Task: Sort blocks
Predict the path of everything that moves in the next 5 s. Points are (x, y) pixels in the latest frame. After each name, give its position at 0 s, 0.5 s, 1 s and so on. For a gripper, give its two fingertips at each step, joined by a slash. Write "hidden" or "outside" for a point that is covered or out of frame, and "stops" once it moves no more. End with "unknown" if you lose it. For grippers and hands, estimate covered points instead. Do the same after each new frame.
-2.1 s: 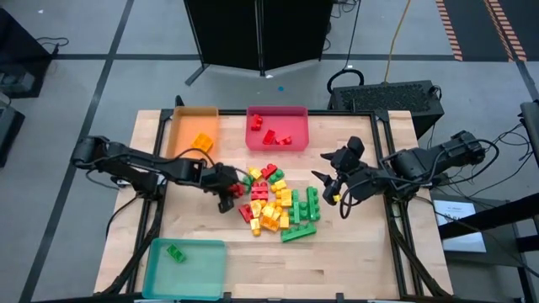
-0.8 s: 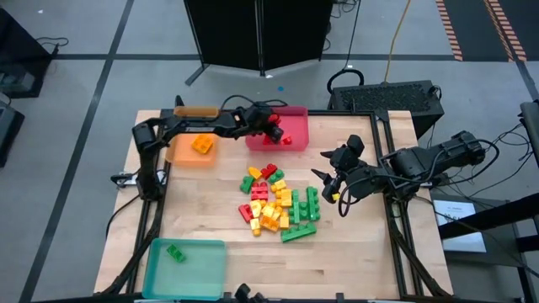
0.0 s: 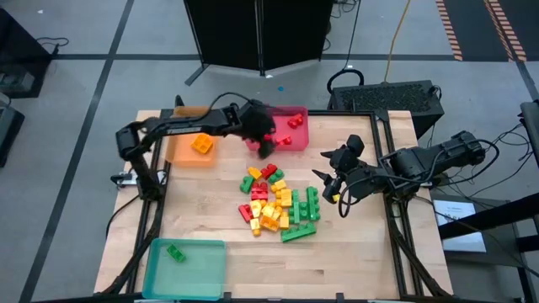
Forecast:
small yellow block: (254, 173) (254, 173) (254, 173) (255, 174) (256, 176) (256, 177) (257, 177) (258, 171) (245, 149) (203, 136) hidden
robot's left gripper: (272, 136)/(276, 149) (253, 160)/(251, 174) (256, 162)/(254, 176) (256, 163)/(254, 177) (256, 168)/(253, 181) (259, 170)/(255, 182) (258, 175)/(256, 180) (256, 169)/(255, 175) (244, 139)/(247, 145) (191, 126)/(197, 128) (183, 141)/(189, 142)

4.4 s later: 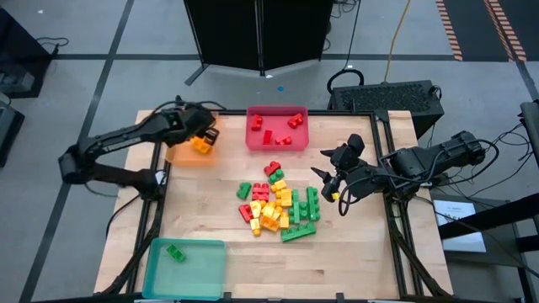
small yellow block: (203, 136) hidden hidden hidden (183, 143) stops
small green block: (243, 191) (243, 191) (243, 191) (243, 191) (243, 191) hidden hidden (245, 190) (245, 190) (242, 187) (214, 228)
robot's left gripper: (196, 121)/(202, 124) (184, 138)/(190, 139) (180, 143)/(192, 145) (213, 132)/(224, 138) (229, 155)/(238, 164) (231, 177)/(242, 183) (237, 180)/(249, 185) (240, 189)/(252, 195) (242, 191)/(249, 195) (240, 190)/(246, 195) (217, 228)/(215, 237)

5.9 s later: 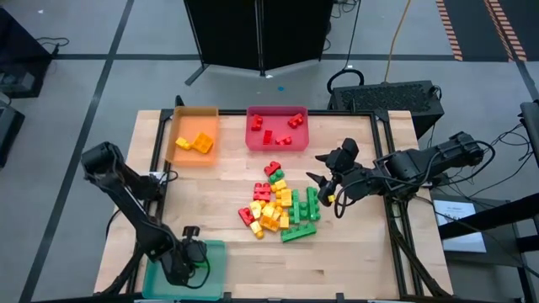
small red block: (246, 216) (246, 216) (246, 216) (246, 216) (246, 216) (246, 216) (247, 216) (249, 216) (250, 215) (251, 215) (253, 195)
robot's left gripper: (200, 257)/(198, 267) (197, 256)/(193, 274) (195, 237)/(193, 257) (236, 192)/(233, 211) (250, 204)/(240, 219) (252, 209)/(242, 222) (251, 208)/(241, 221) (253, 209)/(243, 222) (253, 214)/(246, 224) (253, 211)/(249, 219) (253, 193)/(252, 202)

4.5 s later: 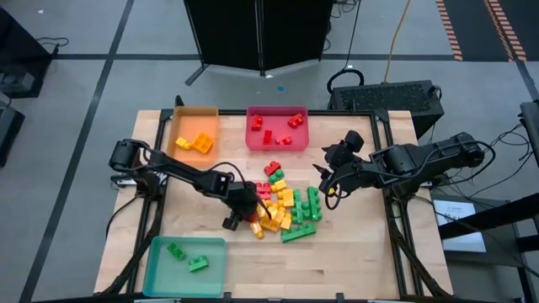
small red block: (251, 215) (253, 195) (258, 158) (267, 125) (280, 109) (278, 107) (273, 117) (271, 123) (270, 124) hidden (270, 124)
robot's left gripper: (253, 211)/(249, 219) (253, 193)/(252, 202) (262, 152)/(265, 160) (268, 116)/(274, 122) (278, 110)/(284, 115) (273, 107)/(280, 111) (270, 116)/(276, 119) (267, 118)/(275, 123) (270, 110)/(279, 116) (293, 136)/(293, 149) (310, 169)/(306, 182)

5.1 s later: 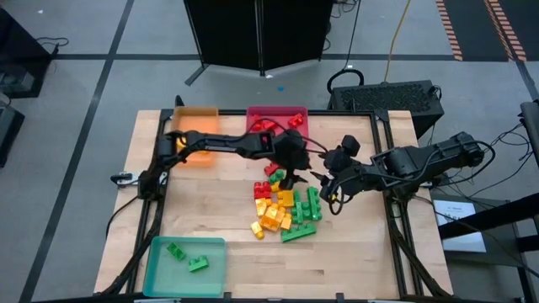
long green block: (314, 203) (314, 203) (314, 204) (313, 205) (312, 196) (313, 170) (318, 134) (312, 135) (312, 130) (307, 132) (303, 133)
robot's left gripper: (312, 171)/(307, 183) (290, 173)/(285, 186) (276, 161)/(272, 175) (271, 165)/(268, 180) (272, 164)/(268, 179) (286, 140)/(284, 156) (293, 122)/(290, 137) (301, 131)/(298, 145) (308, 133)/(305, 146) (309, 130)/(307, 143) (309, 136)/(307, 147)
robot's right gripper: (311, 171)/(318, 156) (324, 186)/(332, 173) (307, 193)/(318, 188) (305, 201)/(316, 196) (308, 199)/(315, 196) (305, 158)/(312, 155) (313, 126)/(318, 120) (308, 127)/(313, 120) (308, 123)/(313, 116) (300, 125)/(304, 117) (297, 127)/(301, 119)

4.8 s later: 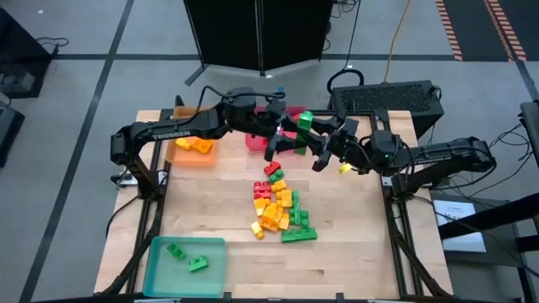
small green block: (198, 264) (198, 264) (198, 264) (198, 264) (198, 264) (198, 263) (199, 256) stops
long green block: (303, 132) (297, 132) (269, 129) (218, 187) (195, 246) (189, 269) (188, 274) stops
long green block: (299, 235) (299, 235) (299, 235) (299, 235) (299, 235) (299, 235) (299, 235) (298, 237) (297, 236) (294, 232) (279, 203)
robot's left gripper: (310, 133)/(307, 146) (308, 139)/(306, 148) (268, 132)/(268, 141) (211, 186)/(211, 195) (192, 249)/(190, 260) (179, 262)/(175, 278) (175, 263)/(170, 282) (178, 260)/(175, 279) (178, 257)/(176, 276) (187, 228)/(187, 246) (211, 165)/(218, 181)
robot's right gripper: (297, 127)/(301, 119) (296, 129)/(303, 116) (317, 133)/(324, 114) (316, 145)/(321, 127) (315, 146)/(321, 128) (301, 178)/(305, 161) (302, 236)/(298, 216) (305, 247)/(301, 229) (304, 241)/(304, 225) (307, 239)/(307, 231) (279, 209)/(281, 198)

